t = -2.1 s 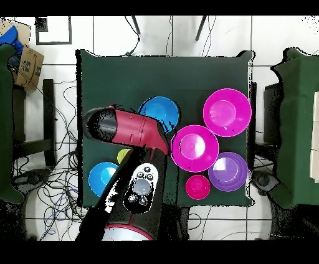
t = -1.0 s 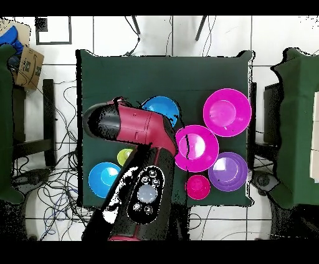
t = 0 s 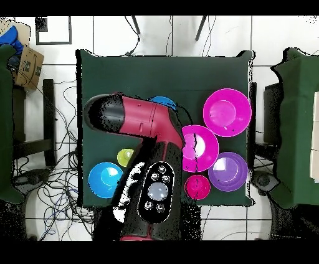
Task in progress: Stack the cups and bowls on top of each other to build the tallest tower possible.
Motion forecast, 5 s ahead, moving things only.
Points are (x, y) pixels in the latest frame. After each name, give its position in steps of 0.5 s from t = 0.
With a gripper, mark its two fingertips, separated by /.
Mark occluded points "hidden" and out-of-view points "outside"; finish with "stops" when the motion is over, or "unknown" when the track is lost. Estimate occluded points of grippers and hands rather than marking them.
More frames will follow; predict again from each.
gripper: (130, 102)/(139, 109) (137, 100)/(147, 107) (177, 69)/(189, 75) (193, 39)/(206, 45) (187, 34)/(199, 40) (182, 37)/(193, 41) (183, 40)/(195, 43) (185, 30)/(197, 33) (188, 35)/(200, 38) (191, 46)/(202, 50) (193, 48)/(204, 52)

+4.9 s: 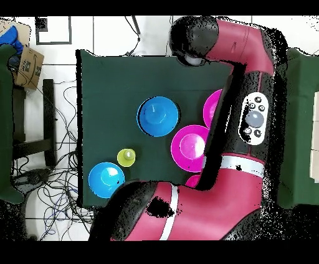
gripper: (193, 47)/(204, 50) (191, 54)/(202, 58) (196, 72)/(206, 76) (206, 76)/(216, 79) (202, 71)/(212, 74) (197, 72)/(207, 75) (198, 74)/(208, 77) (199, 75)/(209, 78) (195, 88)/(205, 91) (192, 98)/(202, 101) (195, 98)/(204, 100)

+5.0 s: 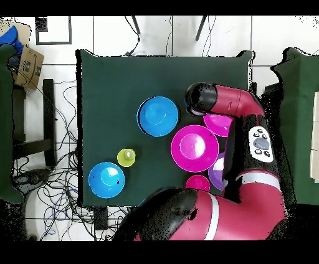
large pink bowl: (227, 113) (227, 113) (228, 113) (231, 115) (230, 115) (230, 115) (231, 114) (231, 114) (231, 113) (234, 112) (232, 110)
gripper: (195, 98)/(204, 100) (194, 98)/(203, 100) (195, 98)/(204, 100) (198, 98)/(208, 101) (201, 96)/(211, 99) (207, 97)/(216, 100) (204, 103)/(213, 106) (203, 108)/(212, 111) (205, 109)/(209, 110) (215, 101)/(215, 101) (212, 99)/(212, 99)

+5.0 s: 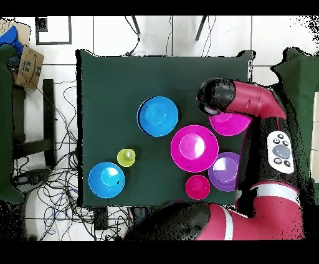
large pink bowl: (232, 110) (227, 101) (218, 90) (206, 87) (188, 84) (172, 88) (167, 94) (165, 102) (164, 109) (163, 113) (163, 114)
gripper: (212, 99)/(212, 99) (206, 91)/(206, 91) (194, 80)/(194, 80) (184, 74)/(184, 74) (168, 72)/(168, 72) (152, 78)/(152, 78) (144, 85)/(144, 85) (142, 96)/(142, 96) (143, 103)/(143, 103) (144, 108)/(144, 108) (144, 108)/(144, 108)

